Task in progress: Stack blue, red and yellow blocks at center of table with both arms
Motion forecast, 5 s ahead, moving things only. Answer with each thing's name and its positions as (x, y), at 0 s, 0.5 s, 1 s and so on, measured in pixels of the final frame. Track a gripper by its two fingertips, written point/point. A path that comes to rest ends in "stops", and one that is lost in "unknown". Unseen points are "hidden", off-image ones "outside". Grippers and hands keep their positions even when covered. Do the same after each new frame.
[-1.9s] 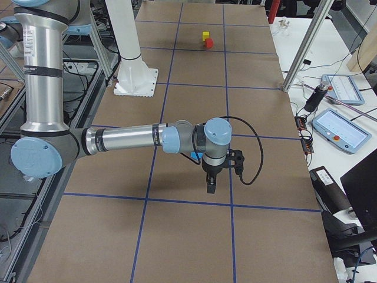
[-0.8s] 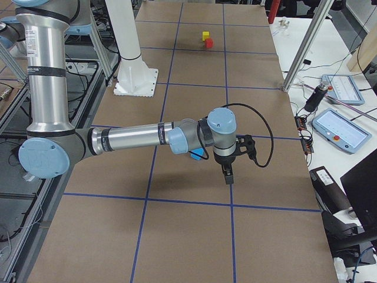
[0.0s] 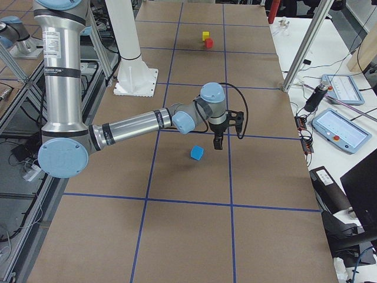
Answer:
blue block: (197, 153) (197, 153) (197, 153) (197, 153) (202, 140) (208, 127) (211, 112) (212, 96) (213, 83) stops
robot's right gripper: (223, 134)/(221, 150) (213, 136)/(207, 149) (202, 142)/(196, 155) (200, 146)/(193, 158) (198, 148)/(195, 155) (203, 130)/(202, 137) (213, 106)/(214, 113) (215, 88)/(215, 94) (211, 81)/(211, 86) (209, 80)/(209, 87) (216, 74)/(216, 83)

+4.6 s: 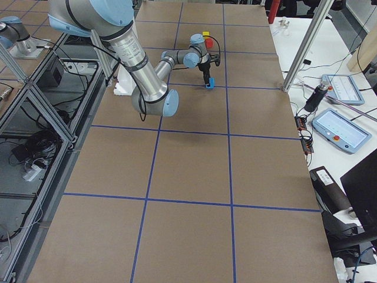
red block: (209, 43) (209, 43) (209, 43) (209, 43) (209, 43) (209, 43) (209, 43) (209, 43) (211, 42) (212, 42) (211, 52)
robot's left gripper: outside outside outside (225, 11)/(218, 16) (216, 30)/(208, 33) (215, 39)/(206, 42) (213, 42)/(204, 45) (210, 44)/(203, 46) (210, 44)/(204, 45) (215, 43)/(211, 45) (220, 47)/(218, 49)
robot's right gripper: (209, 79)/(209, 87) (219, 73)/(219, 82) (242, 83)/(245, 94) (249, 119)/(257, 133) (234, 158)/(245, 176) (224, 172)/(235, 191) (224, 172)/(234, 192) (224, 172)/(234, 192) (224, 174)/(234, 193) (219, 181)/(227, 202) (209, 193)/(210, 215)

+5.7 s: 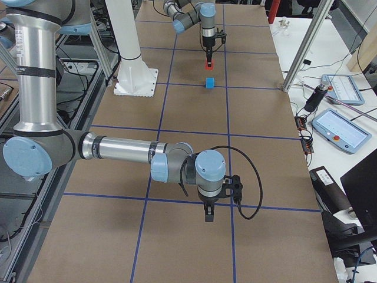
red block: (209, 65) (210, 68) (210, 72) (211, 75) stops
robot's left gripper: (210, 65)/(210, 69) (210, 72)/(210, 77) (211, 74)/(212, 79) (211, 74)/(212, 79) (212, 74)/(213, 79) (212, 75)/(212, 80) (211, 76)/(211, 81) (211, 76)/(211, 81) (211, 73)/(211, 81) (214, 60)/(212, 67) (214, 36)/(209, 43)

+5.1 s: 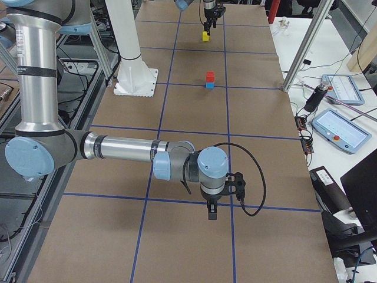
yellow block: (206, 36) (206, 36) (206, 36) (206, 36) (206, 36) (206, 36) (206, 35) (209, 38) (212, 41) (212, 48) (211, 57)
robot's left gripper: (214, 30)/(209, 37) (211, 22)/(204, 28) (212, 27)/(204, 32) (211, 30)/(202, 33) (209, 34)/(199, 37) (209, 37)/(200, 40) (208, 39)/(203, 41) (209, 39)/(205, 41) (215, 43)/(213, 45) (212, 53)/(212, 57) (212, 66)/(212, 70)

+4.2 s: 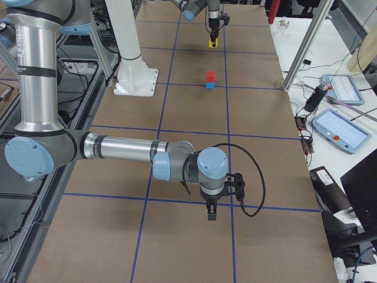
yellow block: (213, 42) (212, 51) (211, 60) (210, 69) stops
robot's left gripper: (216, 46)/(214, 49) (211, 57)/(211, 61) (212, 69)/(212, 73) (212, 71)/(212, 76) (212, 71)/(212, 76) (212, 71)/(212, 76) (211, 72)/(211, 77) (211, 72)/(211, 77) (212, 68)/(211, 75) (216, 46)/(213, 54) (224, 14)/(218, 20)

